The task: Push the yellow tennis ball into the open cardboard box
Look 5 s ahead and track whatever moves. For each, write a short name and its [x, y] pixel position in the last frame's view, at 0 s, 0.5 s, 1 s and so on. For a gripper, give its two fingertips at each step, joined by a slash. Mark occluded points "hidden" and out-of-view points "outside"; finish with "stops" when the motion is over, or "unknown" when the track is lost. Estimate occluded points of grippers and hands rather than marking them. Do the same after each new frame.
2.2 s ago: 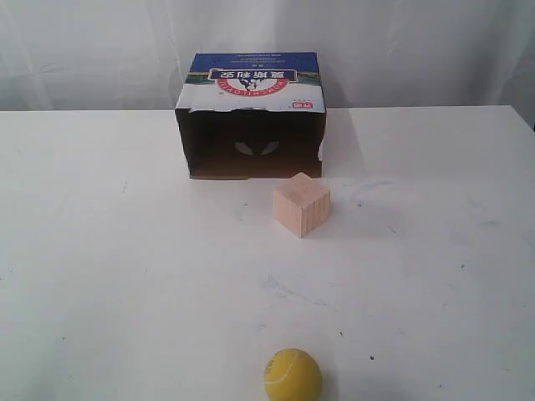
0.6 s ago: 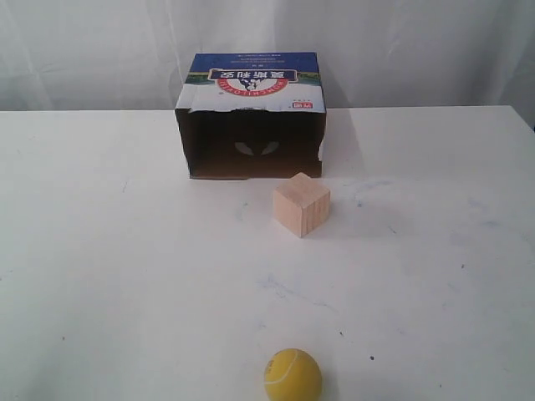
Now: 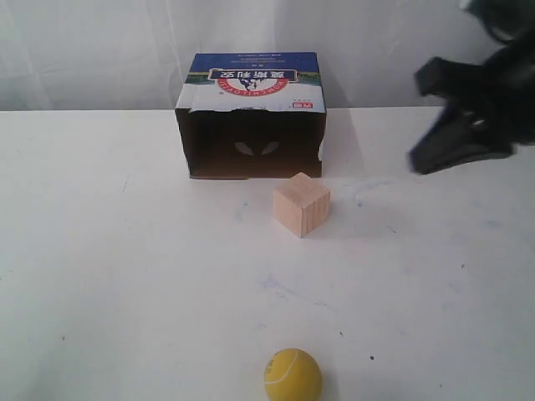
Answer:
yellow tennis ball: [293, 377] [293, 377] [293, 377] [291, 375] [280, 357] [267, 337] [256, 316] [247, 298] [235, 288] [217, 289] [200, 271]
robot's right gripper: [423, 165]/[423, 165] [384, 258]/[384, 258] [322, 372]/[322, 372] [297, 362]/[297, 361] [262, 319]/[262, 319] [240, 266]/[240, 266] [246, 285]/[246, 285] [237, 267]/[237, 267] [221, 250]/[221, 250] [217, 236]/[217, 236] [177, 253]/[177, 253]

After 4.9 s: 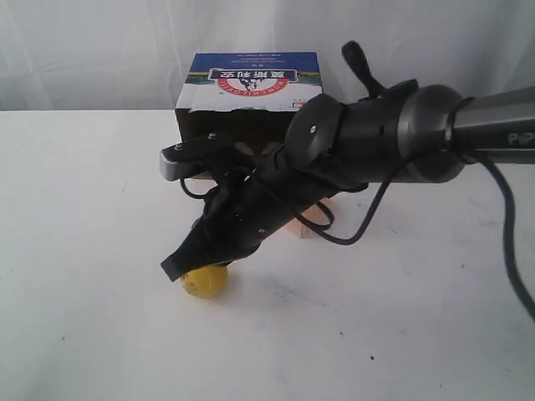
yellow tennis ball: [204, 275] [187, 257] [182, 256] [182, 256] [190, 253] [200, 248] [207, 247] [207, 252] [202, 256] [204, 253] [208, 248]
robot's left gripper: outside outside outside outside outside outside [62, 238]/[65, 238] [179, 277]/[181, 278] [182, 221]/[185, 222] [166, 242]/[168, 244] [199, 248]/[201, 250]
robot's right gripper: [184, 262]/[184, 262] [162, 236]/[162, 236] [154, 242]/[154, 242] [154, 243]/[154, 243] [154, 196]/[154, 196] [159, 128]/[160, 128] [217, 215]/[217, 215] [206, 245]/[206, 245] [268, 177]/[268, 177] outside [512, 292]/[512, 292]

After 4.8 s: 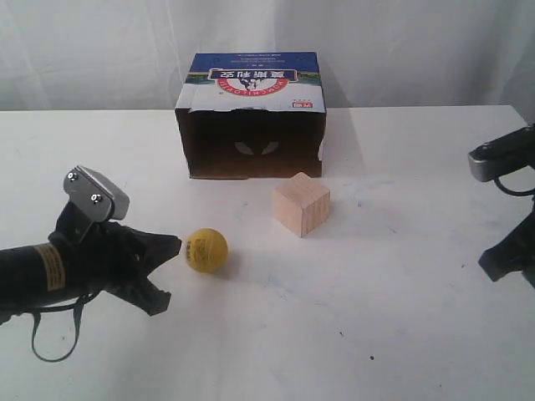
yellow tennis ball: [206, 251] [210, 245] [211, 241] [211, 242] [211, 245] [207, 248] [232, 217] [277, 148] [271, 114] [244, 109] [220, 118]
robot's left gripper: [181, 246]/[183, 247] [205, 244]/[207, 245] [211, 225]/[213, 227] [213, 221]/[215, 223] [212, 259]/[214, 260] [206, 307]/[208, 309] [210, 235]/[212, 237] [190, 172]/[192, 174] [141, 222]/[143, 222] [39, 158]/[42, 159] outside
robot's right gripper: outside [513, 294]/[513, 294] [513, 295]/[513, 295] [512, 295]/[512, 295] [512, 295]/[512, 295] [511, 293]/[511, 293] [512, 294]/[512, 294] [511, 300]/[511, 300] [517, 300]/[517, 300] outside outside

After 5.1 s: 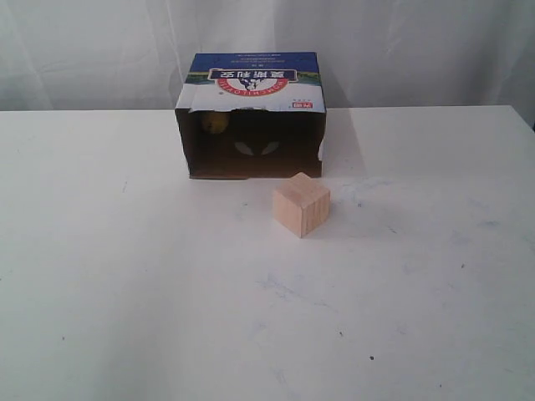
yellow tennis ball: [215, 120] [235, 126] [230, 131] [225, 131] [228, 125] [224, 117] [219, 110] [225, 110] [231, 115] [229, 123] [226, 125]

